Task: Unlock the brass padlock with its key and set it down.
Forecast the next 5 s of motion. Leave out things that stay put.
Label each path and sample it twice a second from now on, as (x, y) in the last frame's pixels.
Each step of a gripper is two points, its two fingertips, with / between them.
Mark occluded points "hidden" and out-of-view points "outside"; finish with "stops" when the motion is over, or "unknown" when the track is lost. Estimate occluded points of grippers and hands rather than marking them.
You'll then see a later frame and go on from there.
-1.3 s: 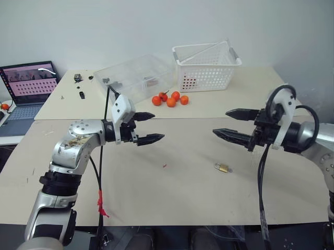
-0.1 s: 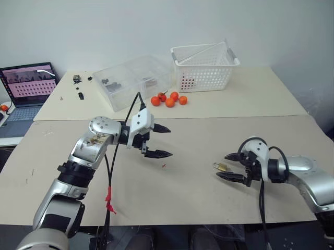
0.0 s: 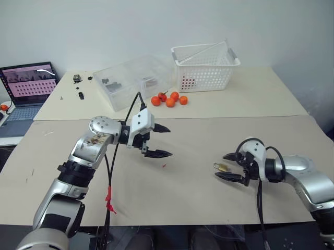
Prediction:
brass padlock: (221, 167) (218, 166) (216, 165) (206, 164) (190, 165) (173, 167) (174, 167) (174, 167) (174, 167) (174, 163) (174, 158)
small silver key: (230, 170) hidden hidden hidden hidden hidden (183, 168) (183, 168) (183, 168) (182, 164) (182, 159)
left gripper: (171, 131)/(173, 154) (168, 132)/(170, 155) (165, 133)/(168, 156) (160, 135)/(163, 157) (156, 136)/(160, 159) (152, 137)/(158, 160) (161, 144)/(165, 166) (171, 151)/(173, 173) (181, 158)/(182, 179) (178, 155)/(180, 172) (176, 153)/(178, 163)
right gripper: (222, 157)/(214, 174) (219, 158)/(213, 172) (216, 160)/(211, 169) (202, 160)/(200, 168) (187, 153)/(185, 167) (171, 145)/(170, 167) (185, 140)/(182, 162) (198, 144)/(193, 164) (211, 147)/(203, 167) (213, 146)/(205, 167) (215, 145)/(208, 166)

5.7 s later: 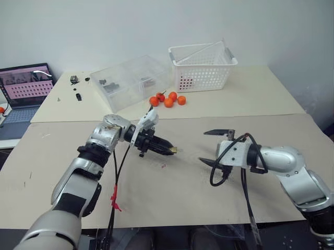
brass padlock: (171, 149) (183, 147) (184, 150) (184, 151) (184, 150) (184, 149) (183, 147) (184, 149) (183, 150) (188, 153) (189, 154)
small silver key: (180, 151) (192, 149) (193, 153) (193, 154) (193, 153) (193, 151) (194, 150) (195, 151) (194, 153) (199, 156) (200, 158)
left gripper: (174, 147)/(174, 153) (186, 145)/(186, 152) (187, 148)/(186, 155) (187, 149)/(186, 156) (187, 149)/(187, 155) (187, 147)/(186, 154) (186, 146)/(186, 152) (186, 147)/(186, 154) (186, 149)/(186, 156) (190, 152)/(190, 159) (193, 153)/(192, 160)
right gripper: (204, 133)/(199, 158) (190, 143)/(187, 168) (193, 149)/(191, 158) (191, 149)/(190, 157) (192, 151)/(192, 155) (195, 151)/(194, 160) (198, 150)/(197, 165) (198, 150)/(198, 165) (199, 147)/(198, 162) (196, 146)/(195, 161) (193, 145)/(191, 160)

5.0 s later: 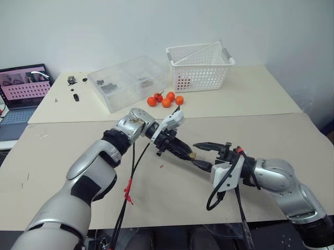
brass padlock: (189, 154) (189, 154) (188, 154) (187, 154) (188, 154) (188, 153) (188, 152) (187, 150) (187, 149) (189, 147) (191, 141)
small silver key: (200, 158) (200, 158) (199, 157) (199, 157) (199, 157) (199, 156) (199, 155) (199, 153) (198, 151) (200, 149) (203, 143)
left gripper: (193, 153)/(192, 160) (192, 153)/(192, 160) (192, 151)/(190, 161) (193, 134)/(189, 149) (188, 134)/(186, 145) (184, 146)/(184, 150) (183, 148)/(183, 150) (182, 147)/(181, 149) (180, 147)/(180, 149) (173, 147)/(172, 149) (157, 146)/(157, 154)
right gripper: (193, 145)/(191, 160) (192, 153)/(191, 159) (191, 152)/(190, 159) (190, 152)/(190, 158) (191, 151)/(190, 158) (191, 151)/(190, 157) (191, 149)/(190, 156) (191, 147)/(190, 154) (190, 146)/(190, 152) (192, 145)/(191, 151) (194, 139)/(193, 145)

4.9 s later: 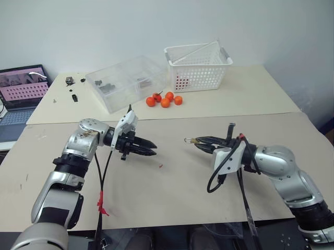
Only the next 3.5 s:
brass padlock: (192, 141) (185, 144) (175, 147) (173, 150) (172, 152) (174, 157) (175, 159) (177, 159)
small silver key: (203, 143) hidden hidden hidden hidden hidden (186, 160) (188, 160)
left gripper: (157, 147)/(157, 154) (158, 141)/(157, 154) (157, 136)/(156, 155) (151, 140)/(150, 161) (143, 146)/(142, 167) (145, 148)/(143, 169) (147, 148)/(146, 170) (151, 146)/(149, 168)
right gripper: (195, 139)/(194, 144) (187, 142)/(187, 147) (178, 145)/(178, 151) (175, 147)/(175, 153) (174, 150)/(174, 155) (175, 155)/(175, 160) (176, 152)/(180, 163) (195, 151)/(202, 166)

